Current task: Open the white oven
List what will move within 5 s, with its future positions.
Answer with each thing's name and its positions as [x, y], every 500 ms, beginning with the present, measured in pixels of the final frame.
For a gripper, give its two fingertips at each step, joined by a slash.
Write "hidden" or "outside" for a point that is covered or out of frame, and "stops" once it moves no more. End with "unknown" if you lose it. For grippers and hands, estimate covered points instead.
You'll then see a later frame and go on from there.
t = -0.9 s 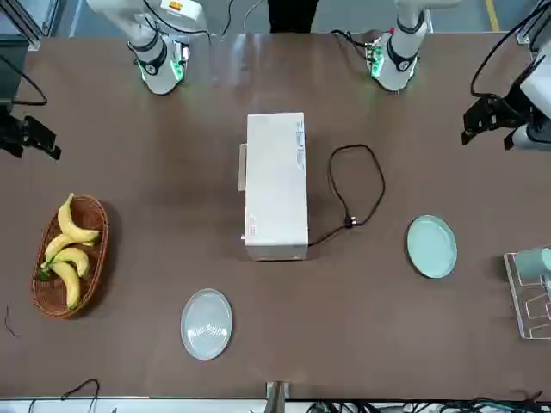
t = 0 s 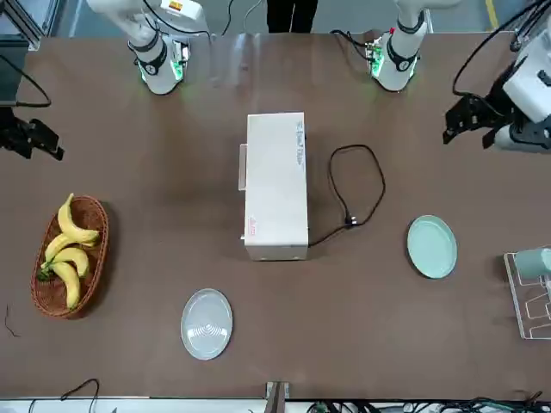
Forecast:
white oven door: [246, 180] [246, 180] [246, 180] [246, 180] [246, 180] [246, 180] [244, 180] [237, 182] [230, 188] stops
left gripper: [61, 160]/[64, 151] [121, 166]/[123, 158] [181, 171]/[182, 164] [233, 173]/[234, 166] [241, 172]/[242, 166] [243, 173]/[244, 169] [240, 174]/[241, 169] [224, 180]/[225, 175] [211, 188]/[212, 183] [158, 203]/[158, 196] [105, 218]/[104, 210]
right gripper: [445, 144]/[443, 136] [392, 153]/[390, 145] [339, 162]/[337, 155] [296, 173]/[295, 165] [293, 181]/[293, 173] [292, 184]/[292, 176] [292, 184]/[292, 176] [292, 184]/[292, 176] [292, 184]/[292, 176] [310, 185]/[308, 178] [329, 186]/[325, 179]

